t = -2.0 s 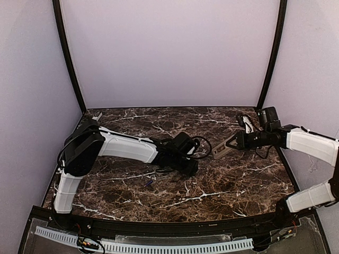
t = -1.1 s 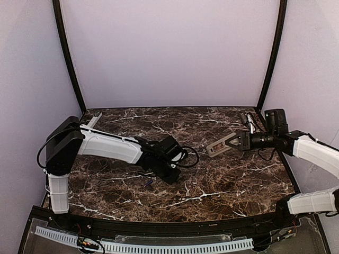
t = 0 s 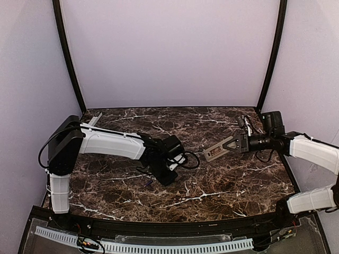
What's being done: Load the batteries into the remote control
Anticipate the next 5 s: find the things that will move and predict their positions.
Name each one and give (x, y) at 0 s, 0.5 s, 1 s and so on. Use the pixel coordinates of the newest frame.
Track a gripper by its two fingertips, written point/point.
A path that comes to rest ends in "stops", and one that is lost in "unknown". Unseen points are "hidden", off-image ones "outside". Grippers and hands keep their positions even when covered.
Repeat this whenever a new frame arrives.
grey remote control: (219, 149) (212, 154) (206, 156) (204, 157) stops
blue battery: hidden (195, 152) hidden hidden hidden hidden (200, 160) (200, 160) (199, 161) hidden hidden
left gripper: (167, 185)/(173, 182) (187, 161)/(190, 158) (199, 160)/(201, 157) (200, 162)/(202, 159) (200, 162)/(202, 159) (200, 162)/(202, 159) (202, 166)/(200, 158) (197, 166)/(197, 157) (193, 162)/(197, 155) (198, 161)/(201, 156) (202, 161)/(204, 158)
right gripper: (222, 146)/(224, 148) (216, 151)/(218, 154) (210, 153)/(212, 155) (209, 153)/(210, 156) stops

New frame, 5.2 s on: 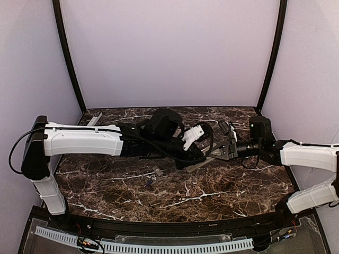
left gripper: (203, 160)/(205, 157) (202, 160)/(205, 157) (202, 160)/(204, 157) (201, 161)/(204, 158) (200, 162)/(202, 159) (197, 162)/(199, 159) (194, 156)/(197, 153) (201, 155)/(203, 152) (199, 157)/(201, 155) stops

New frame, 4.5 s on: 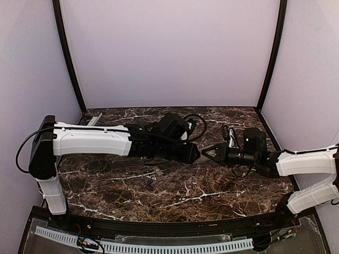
left gripper: (199, 157)/(200, 155) (198, 157)/(200, 155) (198, 158)/(200, 155) (198, 159)/(199, 157) (197, 163)/(199, 160) (196, 164)/(198, 161) (198, 160)/(200, 157) (199, 155)/(201, 152) stops

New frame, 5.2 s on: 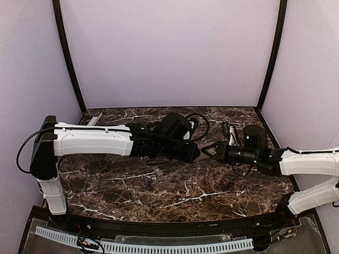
grey remote control: (199, 152) (200, 154) (200, 153) (201, 154) (201, 154) (202, 156) (203, 156) (203, 156) (201, 154) (195, 159) (192, 162)
blue battery: hidden hidden hidden hidden hidden hidden hidden (199, 158) (197, 157) (191, 162) (189, 164)
left gripper: (199, 155)/(200, 152) (199, 156)/(200, 154) (199, 156)/(201, 153) (199, 156)/(201, 153) (200, 157)/(202, 154) (201, 158)/(202, 155) (201, 159)/(203, 156) (197, 152)/(199, 149) (184, 152)/(187, 148) (179, 165)/(177, 159) (181, 171)/(177, 164)
right gripper: (201, 149)/(203, 152) (202, 150)/(203, 153) (202, 150)/(204, 153) (203, 150)/(204, 154) (203, 151)/(205, 154) (204, 152)/(205, 156) (204, 153)/(206, 156) (204, 153)/(206, 156) (203, 152)/(205, 155) (197, 155)/(199, 158) (195, 158)/(197, 160)

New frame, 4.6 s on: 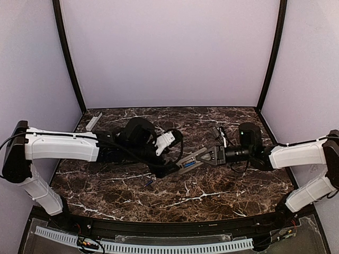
grey remote control: (193, 161) (192, 162) (191, 163) (190, 164) (189, 168) (188, 171) (187, 183) (187, 183) (186, 183) stops
blue battery: (190, 164) (188, 164) (187, 165) (186, 166) (186, 170) (185, 173) (183, 184) (183, 184) (183, 185) stops
left gripper: (179, 170)/(175, 164) (181, 171)/(178, 164) (184, 172)/(181, 164) (186, 174)/(183, 165) (186, 177)/(183, 167) (186, 179)/(183, 169) (185, 189)/(181, 179) (186, 190)/(182, 179) (185, 189)/(181, 180) (180, 187)/(180, 181) (181, 190)/(179, 183)
right gripper: (195, 157)/(197, 160) (195, 158)/(196, 161) (194, 158)/(196, 161) (194, 159)/(195, 162) (197, 157)/(199, 160) (201, 156)/(202, 159) (203, 159)/(204, 161) (204, 162)/(205, 164) (201, 165)/(202, 168) (198, 171)/(199, 173) (195, 175)/(196, 177)

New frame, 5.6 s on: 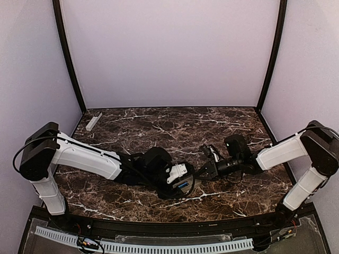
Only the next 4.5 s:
right gripper: (193, 176)/(194, 178) (192, 176)/(193, 178) (191, 177)/(192, 179) (189, 177)/(190, 179) (187, 181)/(188, 183) stops

